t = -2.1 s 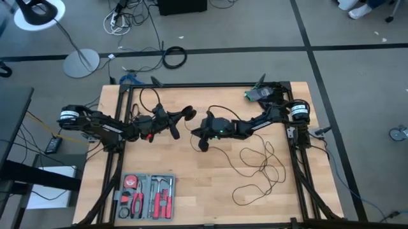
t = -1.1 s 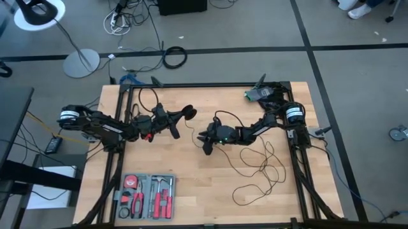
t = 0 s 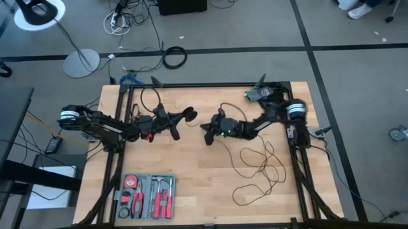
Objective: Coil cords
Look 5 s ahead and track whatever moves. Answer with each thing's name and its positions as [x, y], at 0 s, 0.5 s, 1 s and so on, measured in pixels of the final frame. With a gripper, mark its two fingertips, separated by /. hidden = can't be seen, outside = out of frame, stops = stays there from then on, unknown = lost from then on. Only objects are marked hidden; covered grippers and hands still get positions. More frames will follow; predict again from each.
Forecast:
robot's right gripper: [202, 124]/[202, 124] [209, 104]/[209, 104] [189, 114]/[189, 114] [191, 127]/[191, 126] [197, 132]/[197, 131] [200, 132]/[200, 132] [209, 112]/[209, 112] [189, 113]/[189, 113] [182, 126]/[182, 126] [182, 130]/[182, 129] [191, 139]/[192, 136]

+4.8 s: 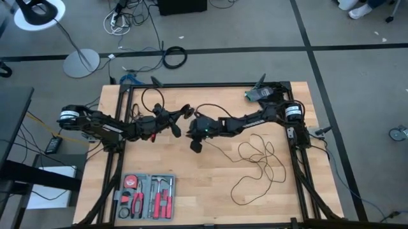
black spool: [187, 111] [189, 114] [190, 116] [191, 116] [191, 116] [191, 117] [191, 121] [188, 121] [189, 117] stops
robot's left gripper: [183, 111]/[183, 111] [185, 113]/[185, 113] [186, 116]/[186, 116] [186, 116]/[186, 116] [187, 116]/[187, 116] [187, 116]/[187, 116] [186, 121]/[186, 121] [183, 120]/[183, 120] [185, 116]/[185, 116] stops
robot's right gripper: [187, 136]/[188, 133] [200, 139]/[202, 136] [202, 131]/[203, 128] [208, 120]/[210, 117] [193, 129]/[194, 125] [196, 127]/[197, 127] [206, 119]/[206, 119] [195, 115]/[195, 115] [187, 119]/[187, 119] [191, 125]/[191, 125] [201, 133]/[201, 131]

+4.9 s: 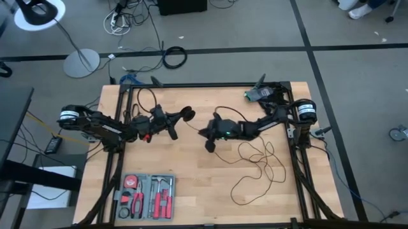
black spool: [187, 114] [200, 116] [204, 117] [204, 116] [204, 116] [204, 118] [205, 118] [206, 118] [207, 117] [206, 117] [202, 119]
robot's left gripper: [184, 114]/[184, 114] [199, 115]/[199, 115] [200, 116]/[200, 116] [199, 115]/[199, 115] [199, 115]/[199, 115] [200, 117]/[200, 117] [200, 117]/[200, 117] [200, 118]/[200, 118] [202, 117]/[202, 117] [204, 114]/[204, 114] [197, 119]/[197, 119]
robot's right gripper: [199, 132]/[199, 131] [213, 134]/[214, 132] [214, 136]/[214, 135] [227, 128]/[227, 127] [228, 124]/[228, 124] [218, 121]/[218, 120] [218, 122]/[220, 117] [221, 116]/[221, 116] [210, 114]/[210, 114] [206, 127]/[206, 127] [212, 125]/[212, 124]

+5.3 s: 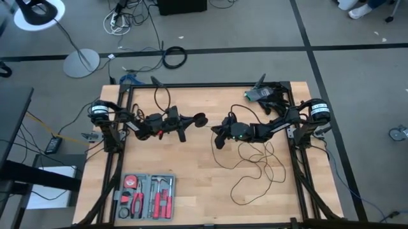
robot's right gripper: [212, 129]/[212, 128] [211, 135]/[212, 133] [211, 136]/[212, 134] [210, 138]/[211, 136] [209, 137]/[210, 135] [213, 131]/[213, 131] [218, 115]/[218, 115] [207, 116]/[207, 116] [207, 109]/[207, 109] [217, 109]/[217, 109] [203, 108]/[203, 108]

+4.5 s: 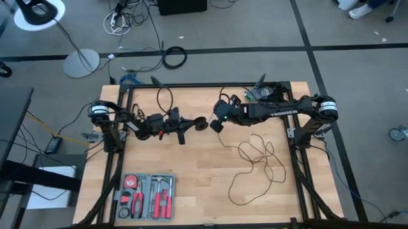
robot's right gripper: [217, 109]/[217, 109] [203, 108]/[203, 108] [210, 112]/[210, 112] [203, 118]/[203, 118] [205, 119]/[205, 119] [215, 124]/[215, 124] [208, 124]/[210, 122] [204, 124]/[207, 121] [208, 119]/[208, 119] [214, 112]/[214, 112] [212, 114]/[212, 114]

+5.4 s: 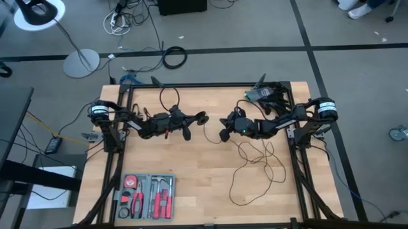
robot's right gripper: [221, 120]/[221, 120] [221, 120]/[221, 120] [221, 120]/[221, 120] [221, 120]/[221, 120] [221, 120]/[221, 120] [218, 118]/[219, 118] [210, 124]/[211, 123] [203, 125]/[205, 122] [206, 121]/[206, 121] [213, 114]/[213, 114] [213, 99]/[213, 99]

